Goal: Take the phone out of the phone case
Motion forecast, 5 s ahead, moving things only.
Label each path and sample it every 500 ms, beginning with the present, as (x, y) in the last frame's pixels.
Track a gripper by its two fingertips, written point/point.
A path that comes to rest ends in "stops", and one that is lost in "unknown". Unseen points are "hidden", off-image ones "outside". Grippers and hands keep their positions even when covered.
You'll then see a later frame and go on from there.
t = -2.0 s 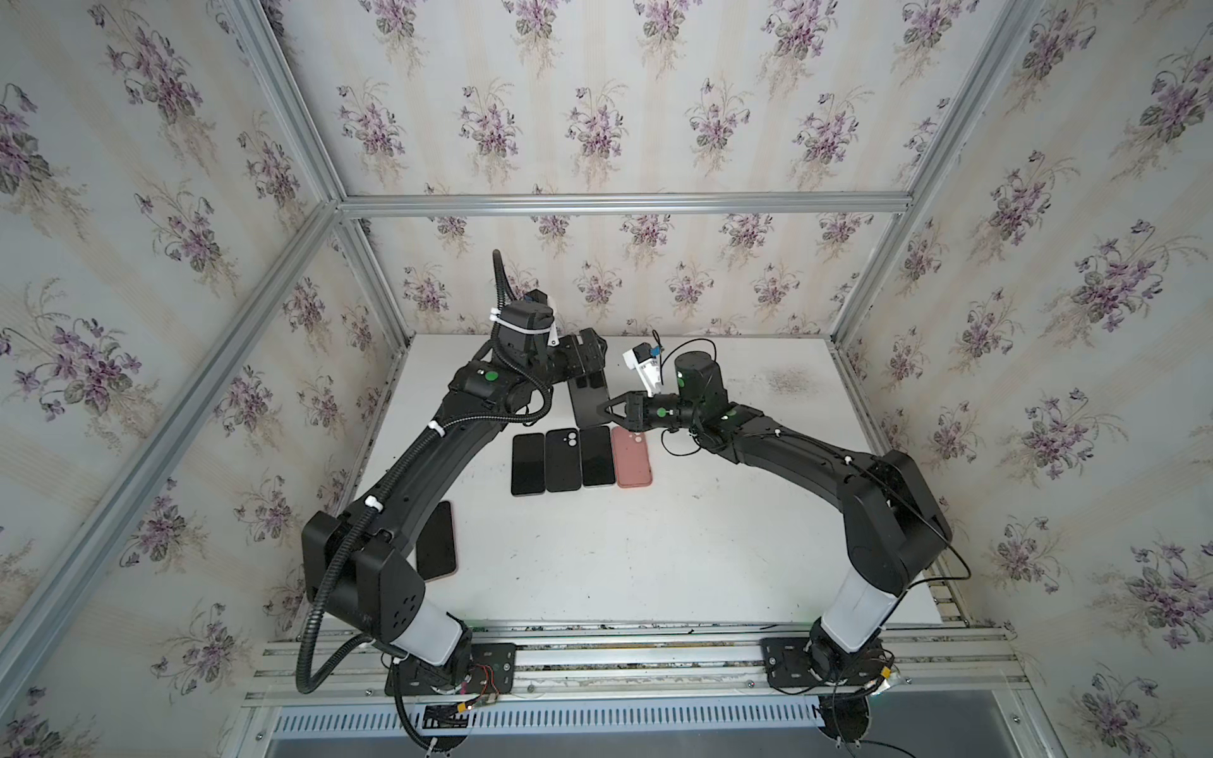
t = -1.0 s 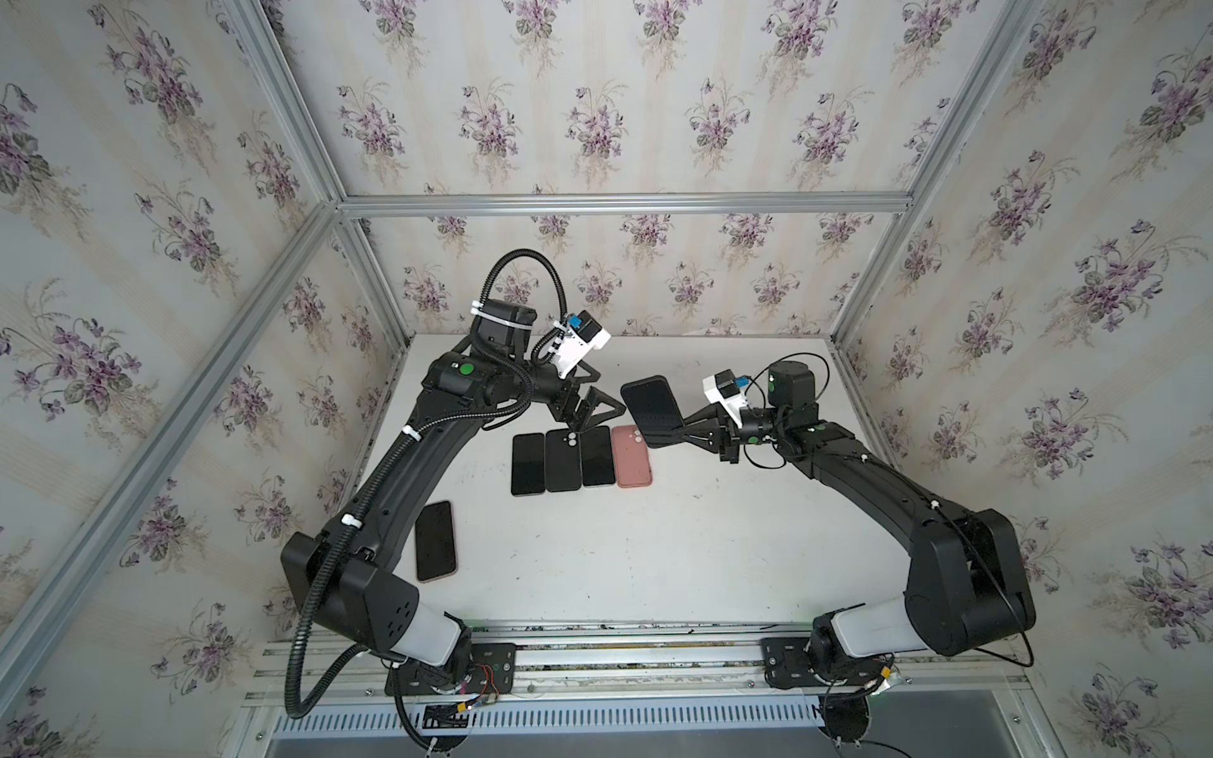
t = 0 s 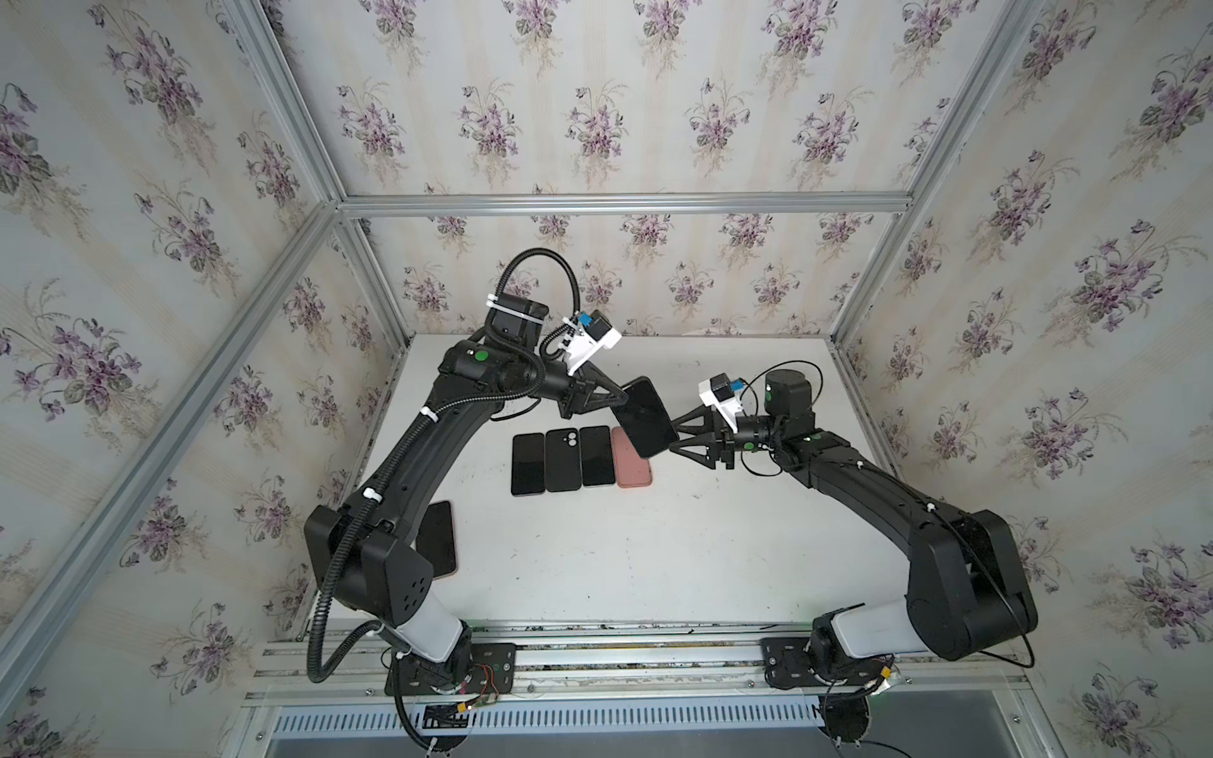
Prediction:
black smartphone: (644, 417) (622, 349) (629, 326) (631, 328) (630, 326) (633, 324) (640, 315) (644, 309) (629, 419) (637, 447) (641, 451)
black phone case: (644, 417) (622, 349) (629, 326) (631, 328) (630, 326) (633, 324) (640, 315) (644, 309) (629, 419) (637, 447) (641, 451)
robot's left gripper: (624, 394)/(625, 397) (590, 341)/(591, 338) (592, 324)/(593, 321) (594, 326)/(595, 323) (595, 325)/(595, 322) (597, 320)/(597, 316) (603, 312)/(603, 308) (605, 299)/(606, 297) (614, 397)/(617, 400) (623, 426)/(625, 430) (628, 428)/(629, 432)
robot's right gripper: (671, 446)/(671, 427) (662, 367)/(669, 365) (665, 355)/(666, 359) (665, 347)/(664, 349) (660, 350)/(659, 351) (657, 358)/(656, 358) (668, 351)/(668, 348) (696, 367)/(702, 359) (699, 437)/(705, 415) (676, 480)/(674, 459) (668, 484)/(665, 466)

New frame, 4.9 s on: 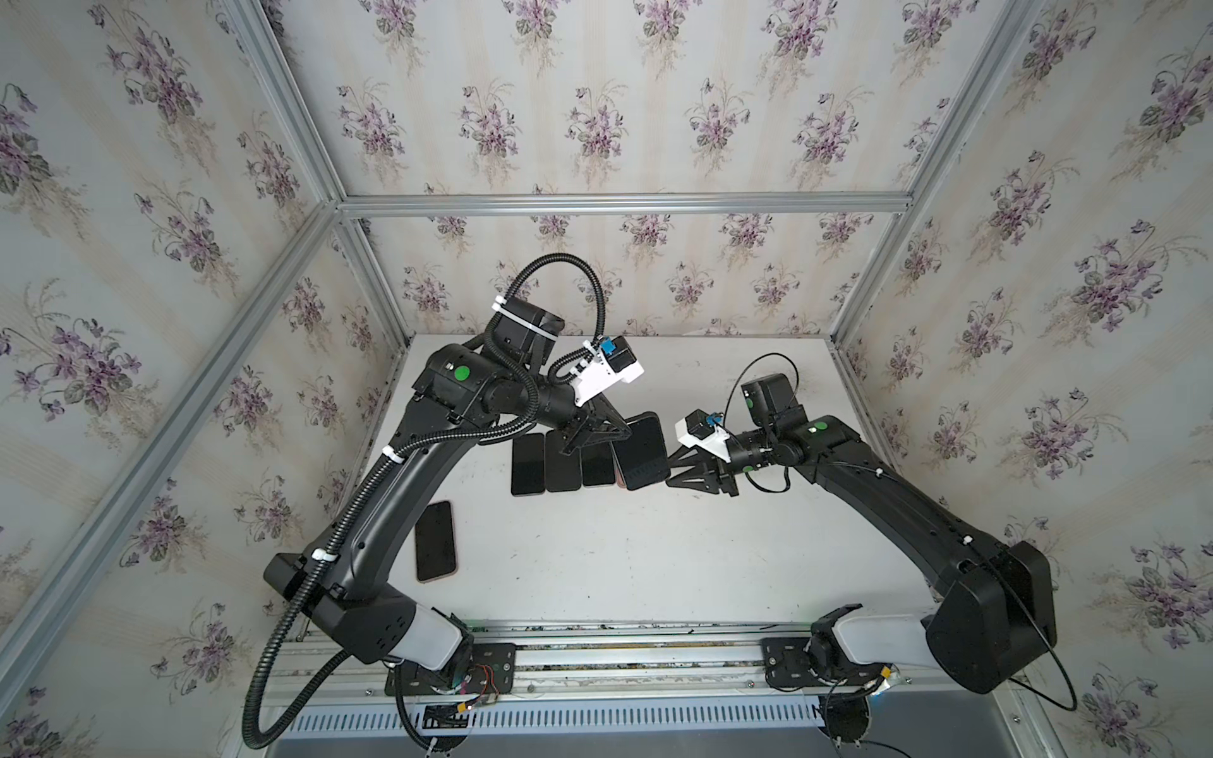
black smartphone: (641, 451) (641, 451) (644, 450) (652, 446) (661, 436) (665, 435) (661, 423) (661, 406) (663, 395) stops
black phone case: (641, 451) (641, 451) (644, 450) (652, 446) (661, 436) (665, 435) (661, 423) (661, 406) (663, 395) stops
robot's left gripper: (627, 428)/(629, 432) (628, 428)/(630, 432) (630, 427)/(631, 431) (650, 415)/(652, 418) (670, 402)/(671, 404) (666, 389)/(667, 391) (665, 386)/(666, 387) (647, 368)/(648, 366) (648, 357)/(649, 355) stops
robot's right gripper: (668, 483)/(665, 465) (666, 487)/(663, 471) (664, 484)/(664, 478) (662, 488)/(661, 483) (660, 478)/(660, 465) (666, 475)/(669, 457) (673, 468)/(678, 448) (689, 468)/(706, 440) (686, 450)/(699, 430) (682, 445)/(695, 425) (686, 435)/(699, 419)

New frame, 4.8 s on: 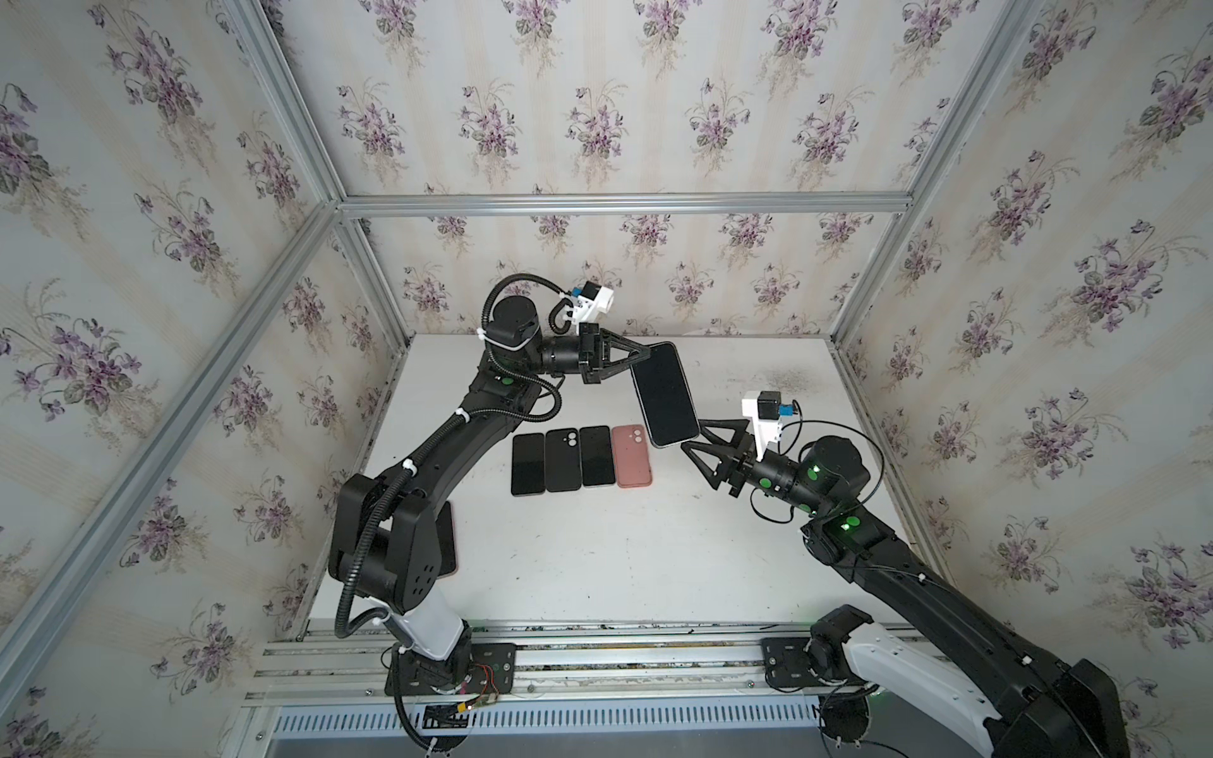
black smartphone: (663, 394) (664, 399) (665, 404) (667, 411) (677, 429) (679, 433) (680, 434) (680, 435) (685, 439) hidden hidden
black phone case: (663, 394) (664, 399) (665, 404) (667, 411) (678, 430) (680, 435) (682, 436) (682, 437) (689, 442) (711, 449) (722, 453)
robot's left gripper: (649, 356)/(650, 354) (654, 359)/(654, 357) (657, 362)/(657, 360) (655, 374)/(658, 361) (645, 370)/(670, 361) (663, 424)/(693, 451) (672, 434)/(691, 457) (679, 443)/(683, 448) (667, 439)/(670, 442) (660, 437)/(663, 441) (687, 448)/(689, 452)
robot's right gripper: (683, 442)/(696, 424) (688, 426)/(697, 414) (684, 438)/(684, 437) (687, 442)/(687, 441) (695, 450)/(695, 450) (693, 454)/(693, 455) (692, 453)/(693, 453) (693, 454)/(693, 455) (694, 456)/(695, 457) (724, 464)/(726, 466) (736, 466)/(738, 468)

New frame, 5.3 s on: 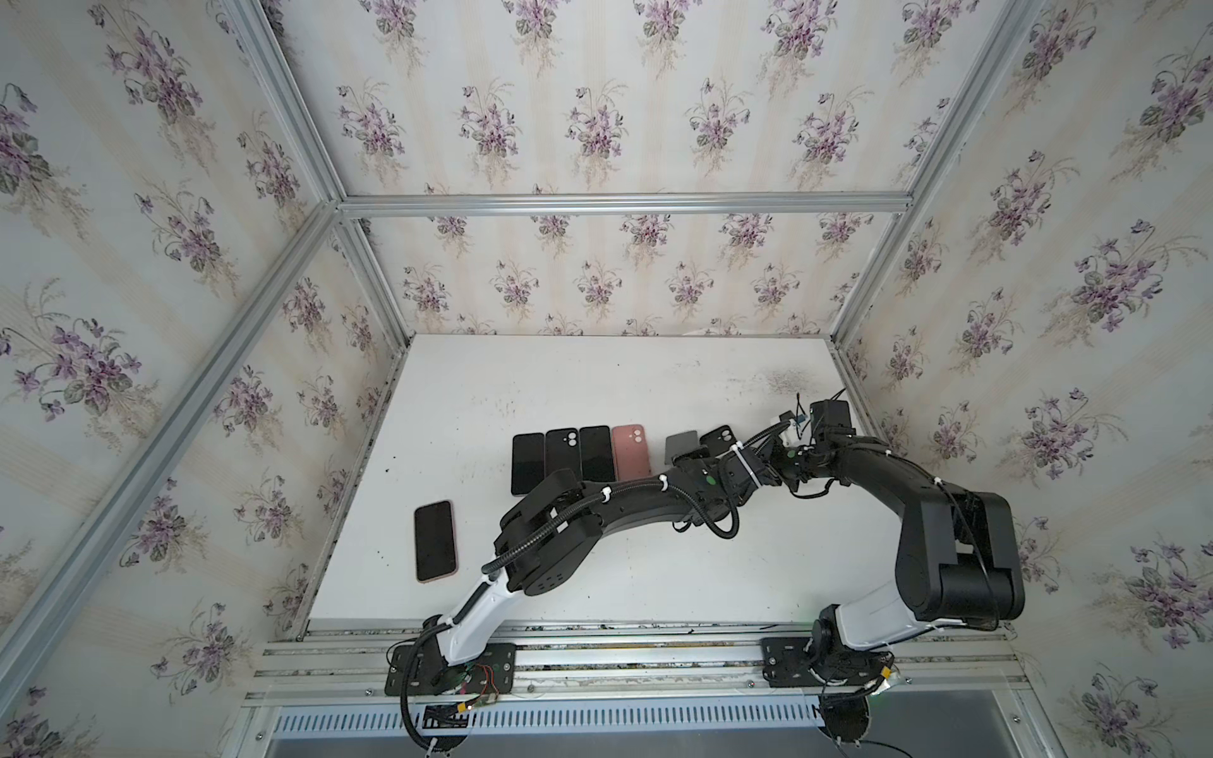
black smartphone: (682, 459) (682, 457) (679, 453) (675, 452) (672, 452) (661, 451) (648, 455) stops
black phone case: (722, 455) (730, 457) (728, 459) (724, 459) (713, 453) (693, 447) (681, 453) stops
black phone case: (563, 459) (563, 459) (563, 459) (563, 459) (563, 459) (559, 459) (545, 460) stops
black smartphone: (597, 455) (597, 455) (597, 455) (597, 455) (597, 455) (593, 455) (579, 457) stops
robot's left gripper: (688, 456)/(688, 459) (687, 460)/(689, 466) (681, 456)/(692, 481) (662, 425)/(690, 460) (576, 407)/(624, 425) (524, 420)/(577, 423) (500, 435)/(553, 428) (467, 470)/(518, 451) (412, 531)/(457, 494) (407, 548)/(453, 518) (414, 553)/(461, 528)
robot's right gripper: (739, 466)/(740, 467) (748, 469)/(749, 471) (748, 472)/(749, 474) (745, 481)/(746, 483) (726, 473)/(728, 474) (707, 469)/(709, 470) (691, 478)/(692, 479) (681, 474)/(694, 485) (682, 464)/(713, 480) (683, 436)/(712, 449) (678, 418)/(705, 435)

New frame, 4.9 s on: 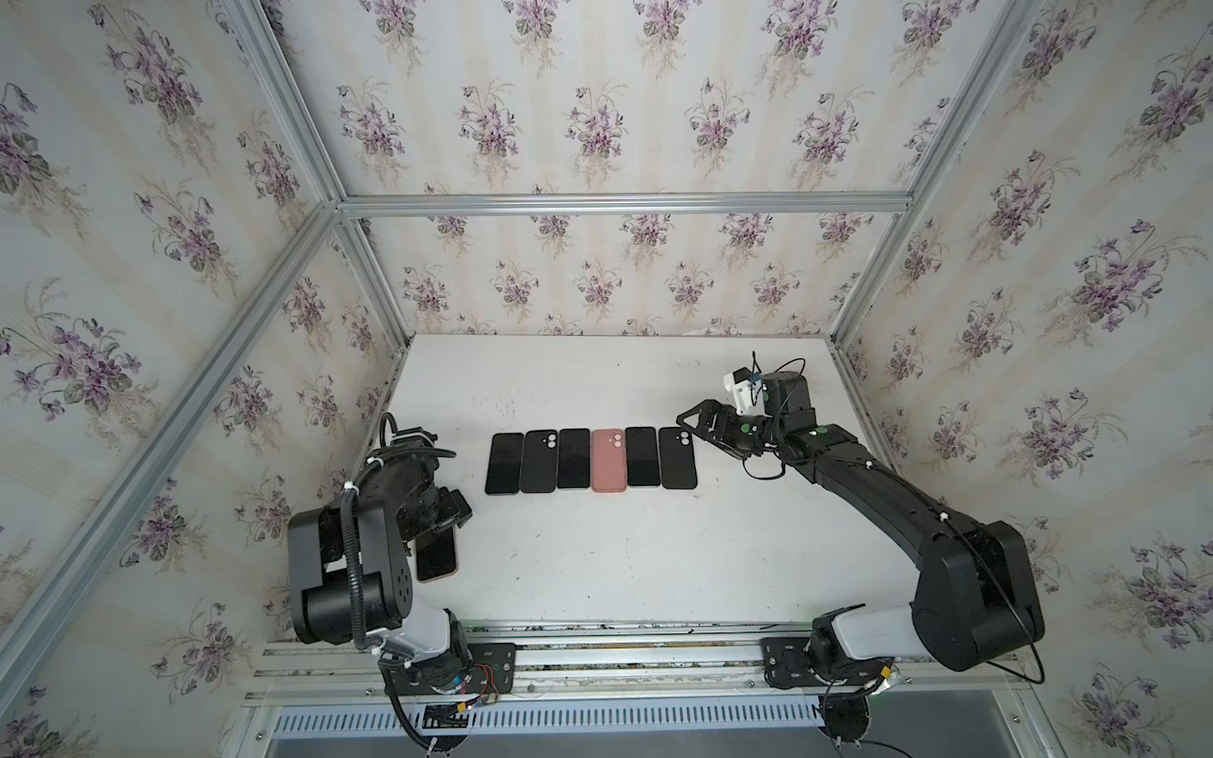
smartphone in pink case: (436, 540) (436, 540) (438, 546) (438, 519) (491, 476) (544, 432) (556, 425) (576, 416) (622, 408) (680, 400) (672, 416)
robot's left gripper: (412, 553)/(459, 528) (417, 553)/(463, 527) (418, 552)/(454, 529) (420, 523)/(453, 500) (468, 468)/(498, 447) (527, 427)/(557, 409) (543, 423)/(574, 406) (544, 412)/(581, 390) (546, 309)/(587, 303) (591, 334)/(621, 363) (607, 382)/(624, 421)
robot's right gripper: (679, 420)/(706, 436) (676, 408)/(702, 426) (672, 396)/(697, 415) (664, 412)/(690, 429) (602, 450)/(625, 448) (571, 457)/(587, 450) (570, 452)/(580, 448) (580, 446)/(582, 445) (674, 429)/(676, 428) (706, 432)/(707, 428) (684, 445)/(684, 440)

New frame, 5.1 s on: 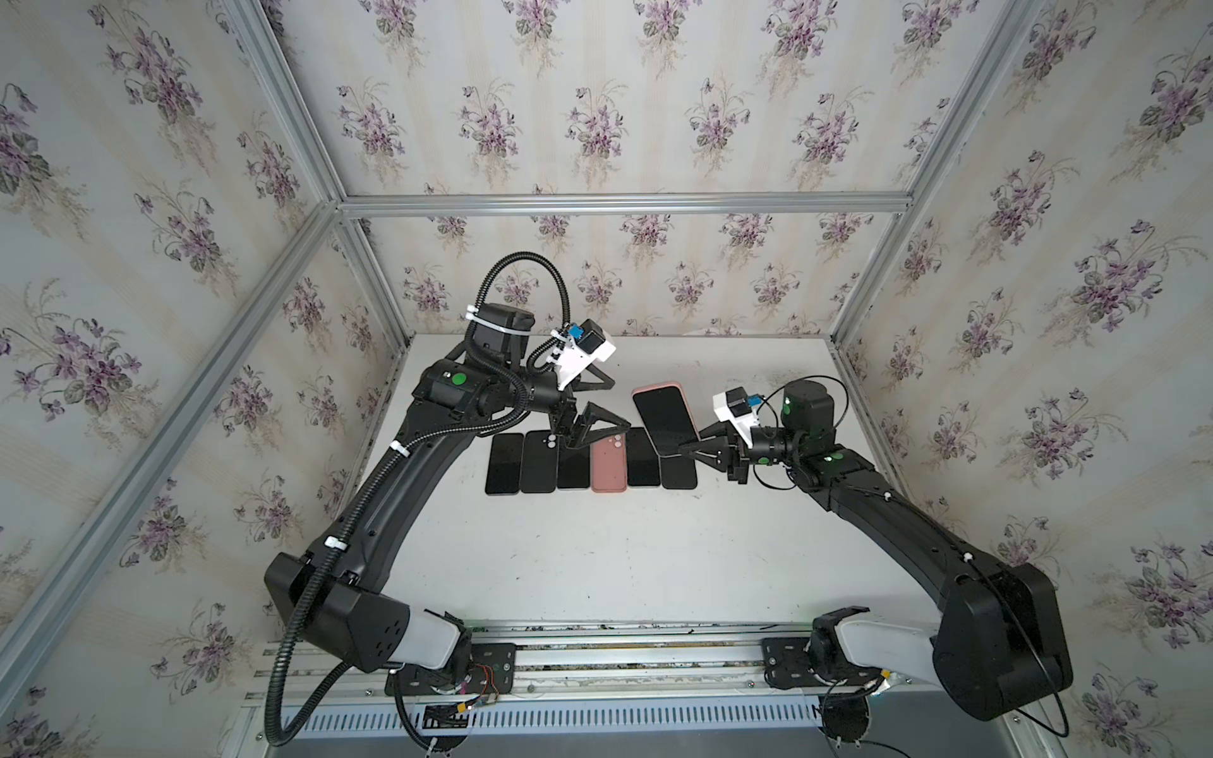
smartphone in pink case: (667, 421) (660, 440) (658, 440) (667, 399) (660, 334) (658, 308) (658, 305) (658, 308) (660, 319) (650, 352) (641, 386)
robot's left gripper: (614, 385)/(628, 425) (637, 406)/(640, 422) (638, 420)/(638, 423) (645, 374)/(646, 377) (629, 315)/(631, 314) (620, 297)/(621, 294) (621, 302)/(621, 298) (621, 303)/(622, 299) (626, 302)/(627, 298) (630, 300)/(630, 297) (621, 337)/(622, 338)
robot's right gripper: (680, 449)/(680, 445) (673, 467)/(673, 462) (673, 469)/(673, 465) (678, 445)/(688, 418) (715, 382)/(732, 379) (709, 357)/(711, 366) (692, 338)/(689, 343) (687, 340)/(686, 341) (682, 357)/(682, 356) (687, 354)/(688, 351) (726, 396)/(742, 372)

